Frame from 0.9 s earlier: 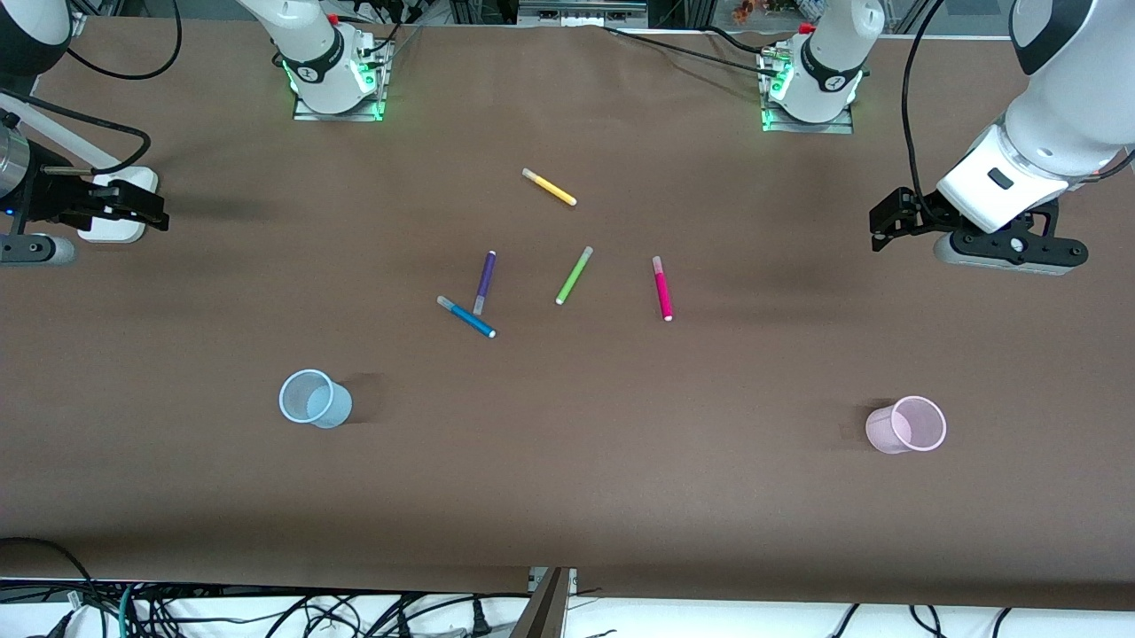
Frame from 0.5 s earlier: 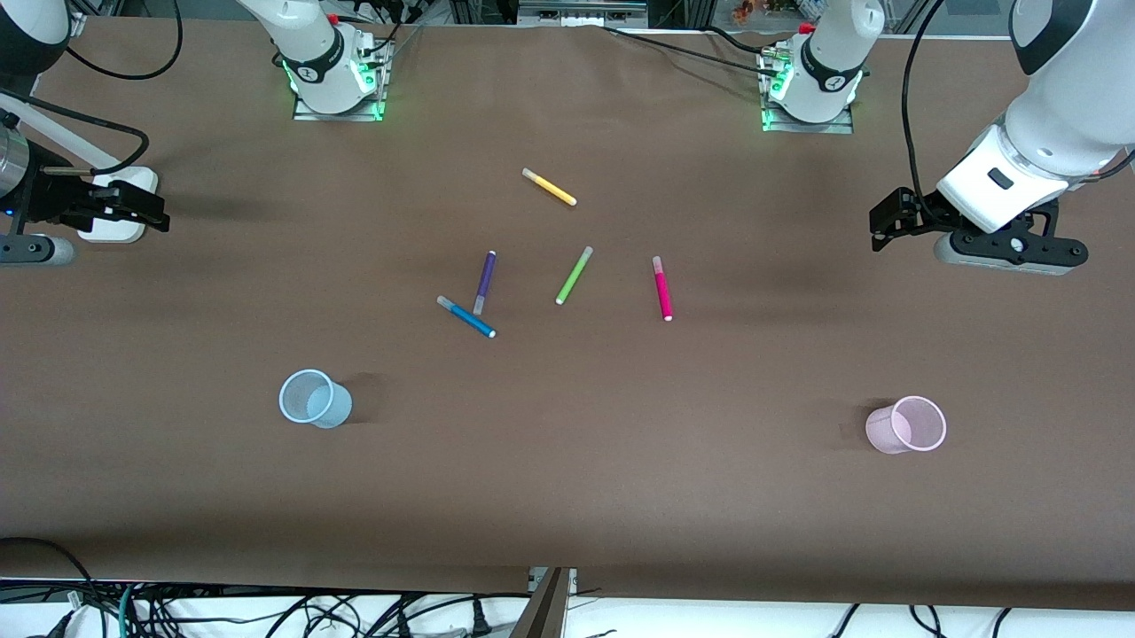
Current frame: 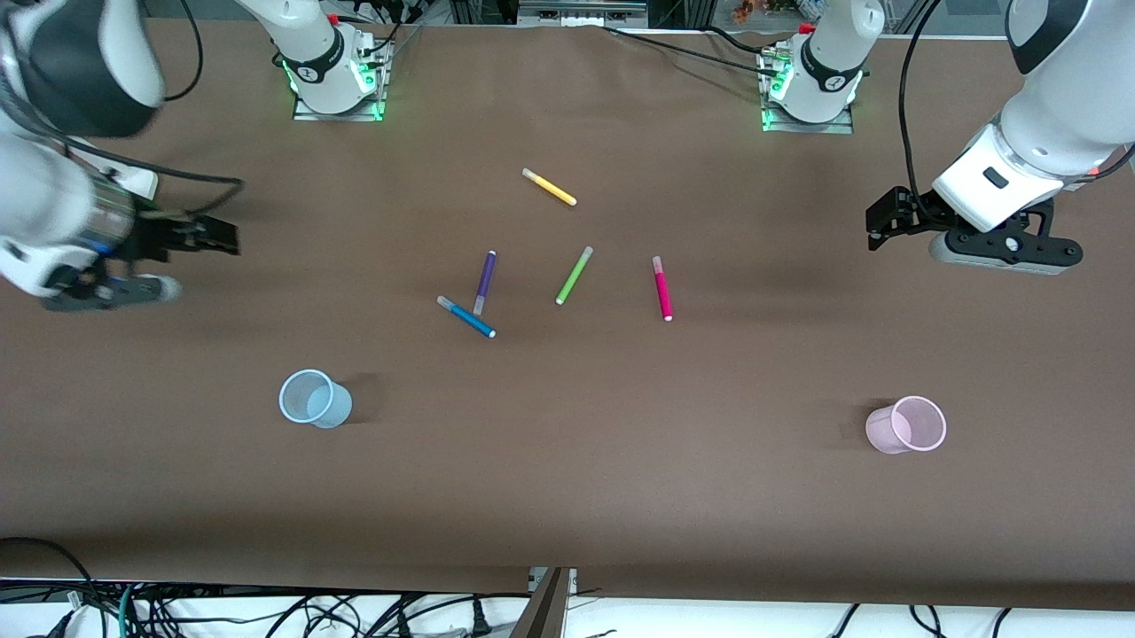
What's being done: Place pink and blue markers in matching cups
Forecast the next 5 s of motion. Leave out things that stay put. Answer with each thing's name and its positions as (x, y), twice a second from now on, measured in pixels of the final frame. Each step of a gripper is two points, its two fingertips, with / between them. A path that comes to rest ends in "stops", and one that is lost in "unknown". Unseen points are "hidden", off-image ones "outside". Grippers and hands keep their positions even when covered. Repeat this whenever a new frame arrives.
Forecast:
blue marker: (466, 317) (466, 317) (466, 317) (466, 317) (466, 317) (456, 330) (443, 347) (347, 352) hidden hidden (293, 397)
pink marker: (661, 289) (661, 289) (661, 289) (661, 289) (661, 289) (659, 291) (655, 294) (698, 311) (811, 339) (896, 379) (913, 410)
robot's left gripper: (872, 244)/(941, 253) (778, 268)/(837, 284) (679, 291)/(729, 301) (637, 283)/(681, 296) (625, 255)/(667, 266) (641, 264)/(666, 270) (657, 270)/(664, 273) (707, 279)/(715, 283) (850, 310)/(858, 318) (961, 351)/(966, 361) (980, 395)/(983, 405)
robot's right gripper: (172, 255)/(235, 249) (307, 305)/(361, 289) (390, 320)/(436, 301) (410, 314)/(453, 295) (427, 315)/(466, 295) (442, 310)/(455, 303) (431, 325)/(438, 320) (311, 330)/(318, 322) (208, 349)/(214, 339) (219, 381)/(222, 371) (241, 399)/(242, 389)

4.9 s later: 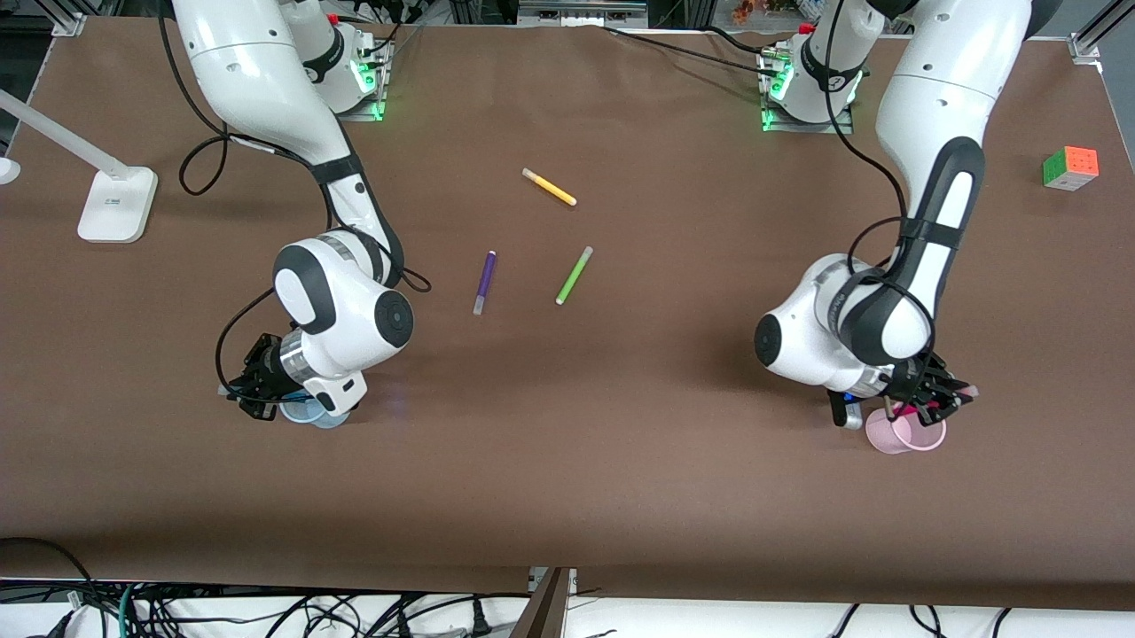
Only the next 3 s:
robot's left gripper: (968, 390)/(971, 400) (983, 398)/(986, 408) (982, 390)/(989, 413) (927, 355)/(958, 405) (900, 316)/(954, 357) (905, 296)/(978, 306) (909, 256)/(981, 260)
robot's right gripper: (235, 396)/(236, 386) (251, 418)/(254, 388) (246, 423)/(276, 373) (213, 392)/(272, 362) (200, 358)/(261, 348) (162, 270)/(225, 270) (105, 206)/(172, 209)

